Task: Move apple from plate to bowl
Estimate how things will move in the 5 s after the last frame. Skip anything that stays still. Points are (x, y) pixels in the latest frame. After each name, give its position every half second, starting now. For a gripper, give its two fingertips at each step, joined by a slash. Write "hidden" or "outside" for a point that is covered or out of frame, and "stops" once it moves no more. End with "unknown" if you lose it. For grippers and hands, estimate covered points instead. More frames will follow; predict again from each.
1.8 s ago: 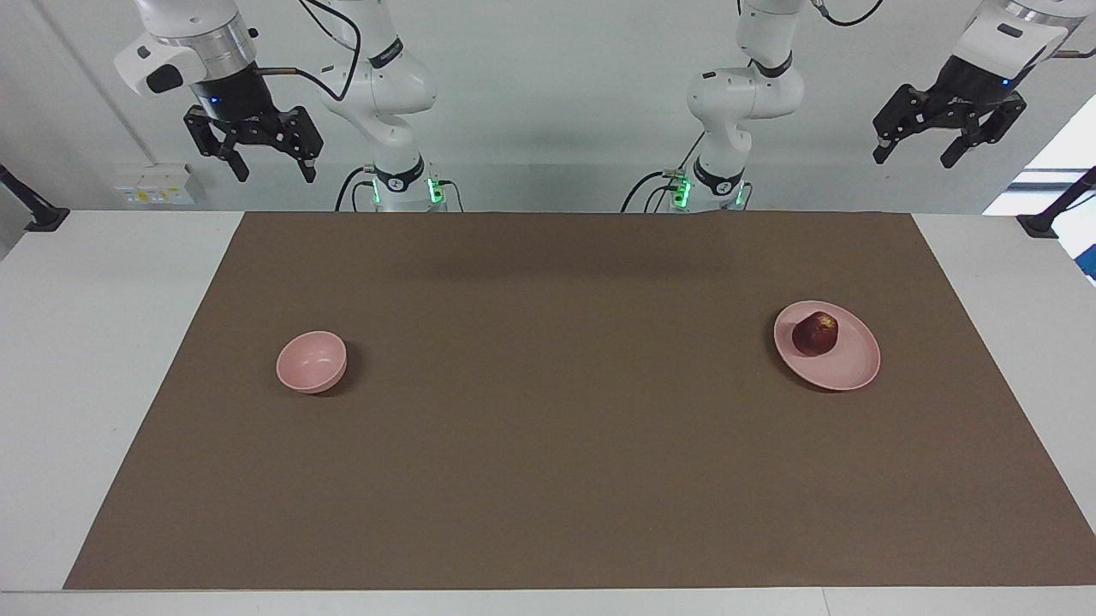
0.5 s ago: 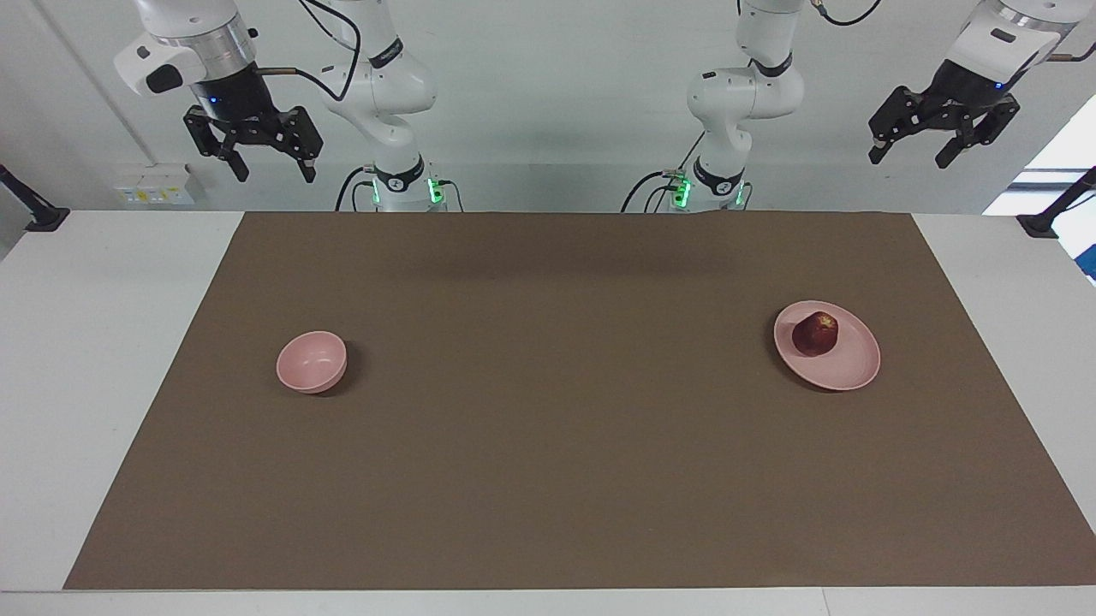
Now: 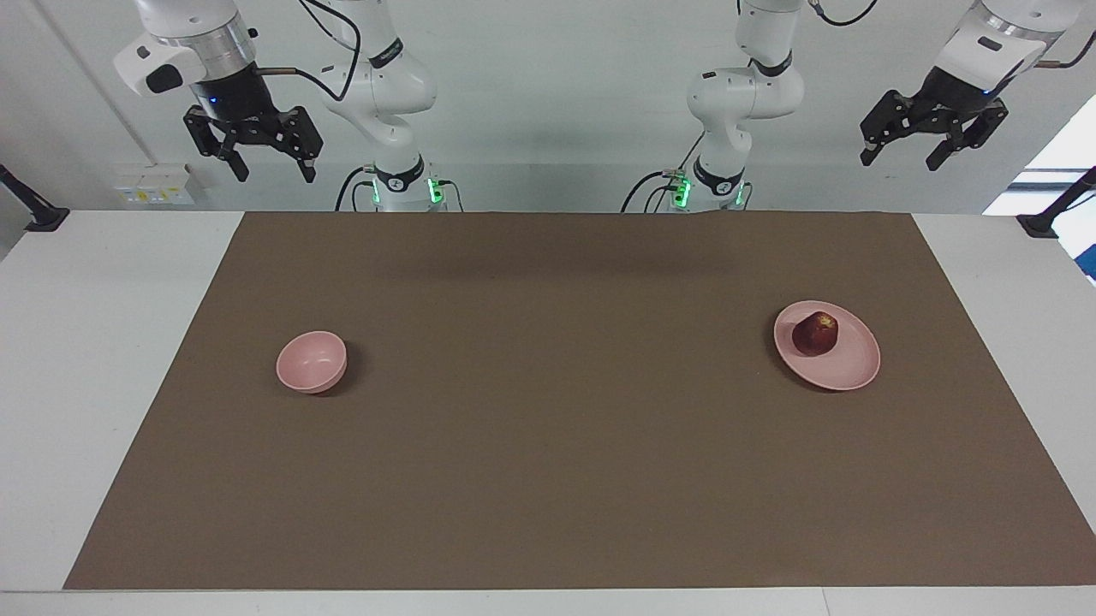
dark red apple: (815, 334) (815, 334) (815, 334) (815, 334) (815, 334) (817, 334) (819, 335) (781, 326) (709, 307) (634, 283) (582, 268)
robot's left gripper: (868, 161)/(929, 165) (853, 197)/(912, 201) (840, 271)/(893, 272) (817, 312)/(865, 312) (804, 338)/(849, 337) (794, 335)/(839, 334) (803, 339)/(838, 338) (781, 322)/(813, 325) (700, 303)/(726, 313) (625, 270)/(643, 286) (577, 253)/(594, 274)
robot's right gripper: (246, 177)/(309, 178) (246, 177)/(309, 178) (246, 177)/(309, 178) (246, 177)/(309, 178) (246, 177)/(309, 178) (246, 177)/(309, 178) (246, 177)/(309, 178) (246, 176)/(309, 177) (248, 176)/(310, 177) (280, 203)/(336, 200) (358, 225)/(400, 228)

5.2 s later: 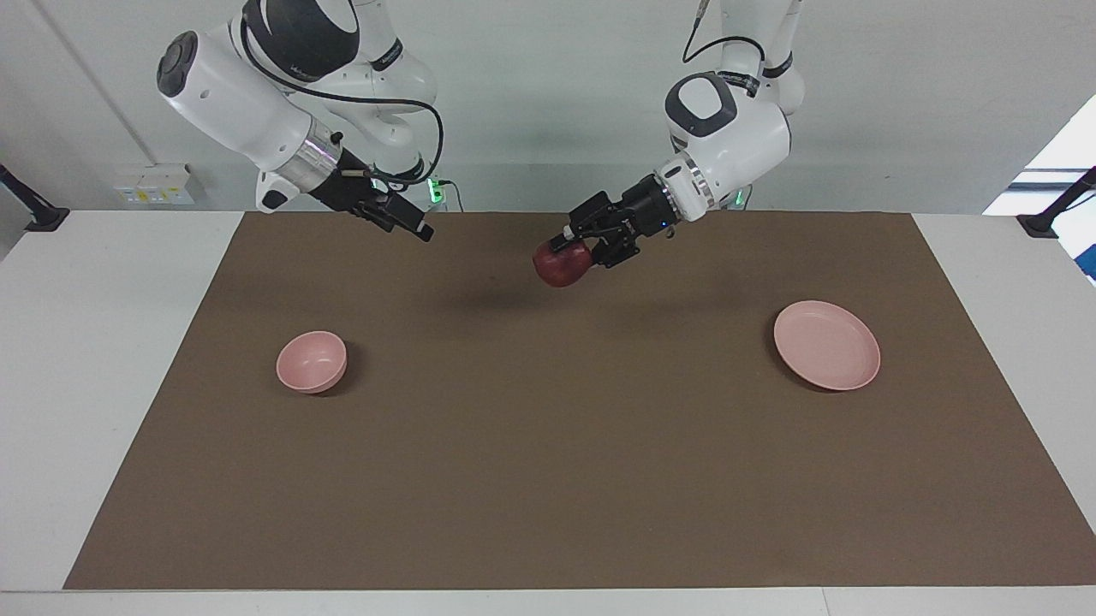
dark red apple: (562, 262) (555, 262) (555, 262) (555, 262) (555, 262) (557, 262) (560, 263) (560, 265) (556, 267) (526, 279) (462, 300)
robot's left gripper: (554, 249)/(572, 269) (545, 248)/(563, 269) (545, 249)/(563, 269) (545, 249)/(563, 269) (545, 249)/(564, 270) (547, 250)/(565, 271) (547, 250)/(565, 271) (549, 252)/(567, 272) (556, 251)/(581, 278) (558, 256)/(588, 284) (578, 275)/(612, 298)
robot's right gripper: (391, 228)/(426, 236) (434, 242)/(451, 262) (478, 252)/(492, 282) (512, 255)/(531, 286) (531, 259)/(552, 290) (541, 254)/(564, 284) (549, 252)/(572, 281) (552, 255)/(572, 279) (547, 258)/(566, 283) (523, 271)/(540, 295) (452, 296)/(473, 315)

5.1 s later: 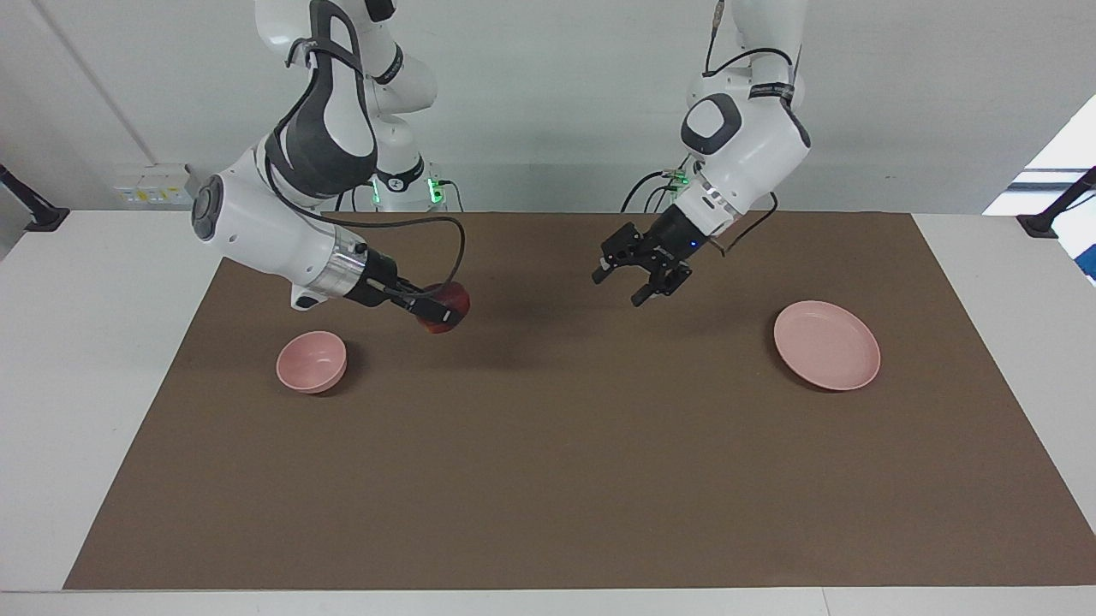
dark red apple: (444, 306) (363, 328) (316, 342) (301, 354) (301, 360) (303, 363) stops
robot's left gripper: (595, 281)/(630, 303) (700, 305)/(746, 318) (800, 286)/(855, 292) (845, 200)/(909, 203) (860, 180)/(925, 183) stops
robot's right gripper: (432, 302)/(457, 318) (348, 325)/(387, 333) (290, 344)/(333, 346) (284, 357)/(327, 358) (282, 360)/(324, 361) (286, 363)/(327, 364) (287, 365)/(329, 367) stops

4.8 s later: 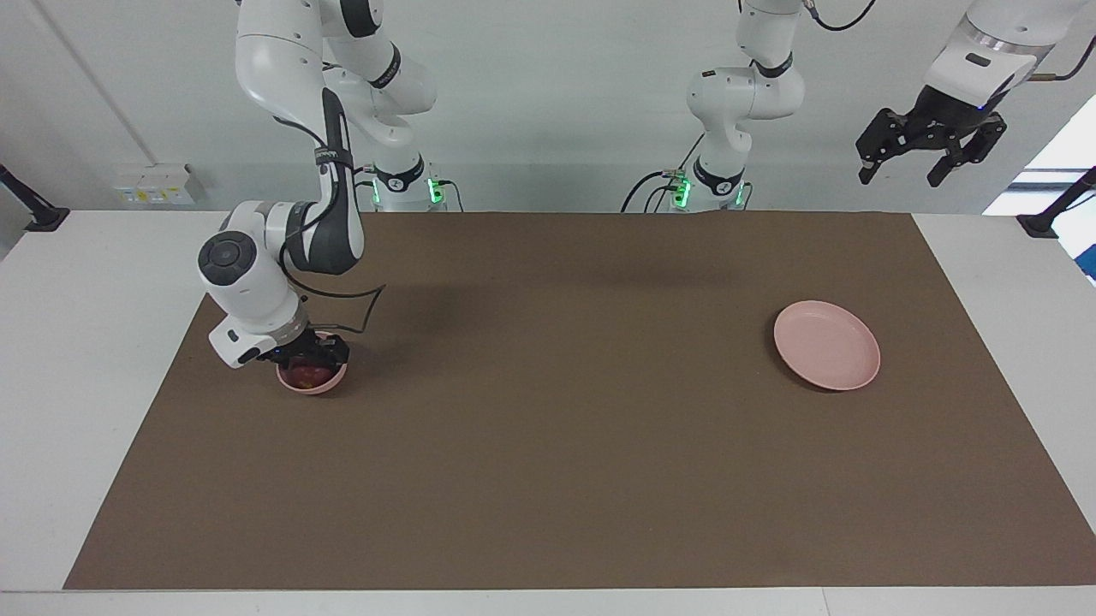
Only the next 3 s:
robot's right gripper: (289, 366)/(335, 367) (286, 366)/(335, 368) (277, 356)/(329, 359) (300, 305)/(355, 310) (284, 229)/(344, 236) (252, 189)/(316, 194) (244, 184)/(307, 189)

